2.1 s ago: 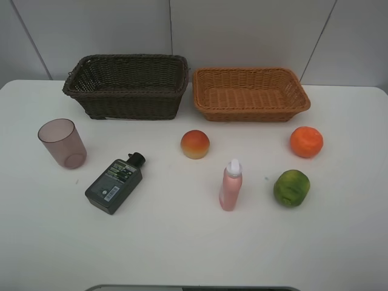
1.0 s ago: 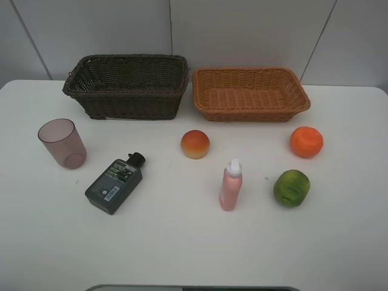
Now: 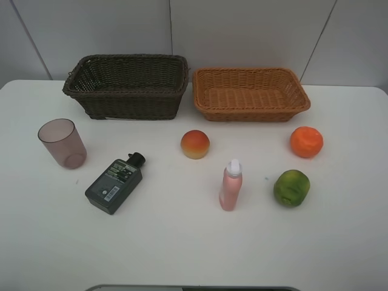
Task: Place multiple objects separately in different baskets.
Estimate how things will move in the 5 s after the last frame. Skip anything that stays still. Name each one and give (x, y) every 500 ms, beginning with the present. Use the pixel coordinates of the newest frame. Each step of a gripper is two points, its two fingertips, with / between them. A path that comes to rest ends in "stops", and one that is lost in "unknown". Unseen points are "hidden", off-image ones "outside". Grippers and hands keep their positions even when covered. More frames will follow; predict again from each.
black robot gripper: outside outside outside outside (298, 136)/(344, 152) (280, 151)/(328, 170) (274, 170)/(318, 190) (269, 180)/(311, 199) (266, 186)/(304, 204) (269, 190)/(301, 204) (271, 191)/(303, 205)

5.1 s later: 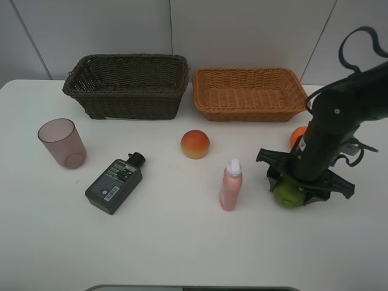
green fruit: (290, 190) (296, 134) (283, 93) (245, 76) (228, 84) (225, 86) (223, 89) (222, 91) stops
black robot gripper: (271, 191)/(304, 205) (276, 141)/(311, 143) (265, 103)/(299, 97) (229, 85)/(258, 78) (214, 91)/(240, 85) (210, 93)/(239, 89) (210, 80)/(246, 77) (236, 76)/(277, 75) (276, 100)/(320, 101) (293, 123)/(337, 126) (288, 134)/(330, 137)

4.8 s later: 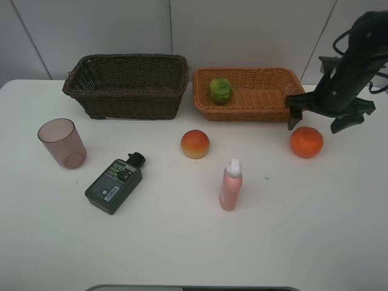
orange: (306, 142) (306, 142) (306, 142) (307, 142) (309, 134) (310, 112) (286, 86) (270, 81) (263, 85) (257, 89) (255, 91)
black robot gripper: (290, 129)/(333, 133) (286, 140)/(327, 142) (283, 148)/(323, 150) (287, 149)/(322, 149) (288, 141)/(325, 140) (288, 121)/(327, 117) (265, 94)/(301, 90) (252, 88)/(285, 84) (247, 90)/(281, 87) (242, 92)/(277, 90) (219, 100)/(259, 99)

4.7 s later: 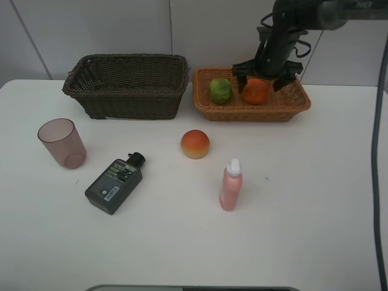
red-yellow peach: (195, 144) (195, 144) (195, 144) (195, 144) (195, 144) (195, 144) (195, 144) (194, 145) (194, 145) (196, 137) (220, 120)
black robot gripper: (240, 93)/(275, 91) (208, 105)/(249, 103) (176, 116)/(223, 116) (171, 126)/(216, 128) (173, 133)/(215, 139) (173, 139)/(214, 145) (173, 145)/(213, 151) (178, 146)/(209, 151) (179, 147)/(208, 151) (181, 140)/(210, 140) (204, 123)/(234, 122)

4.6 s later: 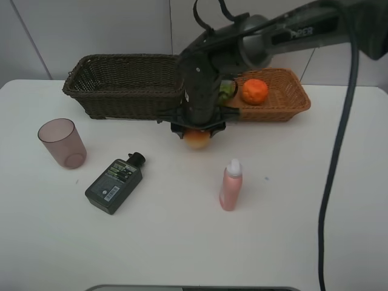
red-yellow peach: (197, 135) (226, 116) (254, 97) (283, 78) (279, 89) (282, 95) stops
black robot gripper: (181, 138)/(211, 137) (210, 119)/(240, 118) (239, 100)/(268, 99) (267, 80)/(297, 80) (264, 88)/(295, 87) (264, 82)/(298, 81) (251, 95)/(291, 94) (229, 121)/(277, 118) (203, 152)/(258, 148) (211, 172)/(262, 169) (212, 181)/(255, 179)

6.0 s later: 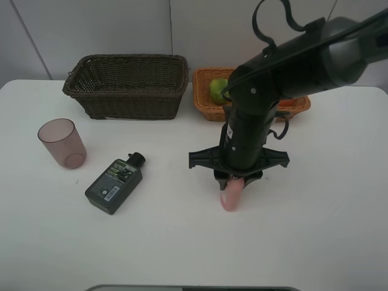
pink bottle with white cap: (233, 186) (234, 187) (214, 144) (188, 96) (165, 65) (161, 60) (163, 75) (166, 88) (168, 92) stops
black robot gripper: (222, 190)/(244, 187) (223, 190)/(244, 187) (203, 148)/(226, 139) (177, 100)/(202, 89) (154, 66)/(178, 59) (152, 62)/(172, 58) (150, 72)/(177, 71) (145, 73)/(183, 73) (148, 63)/(187, 68) (220, 82)/(262, 86) (276, 98)/(321, 101)

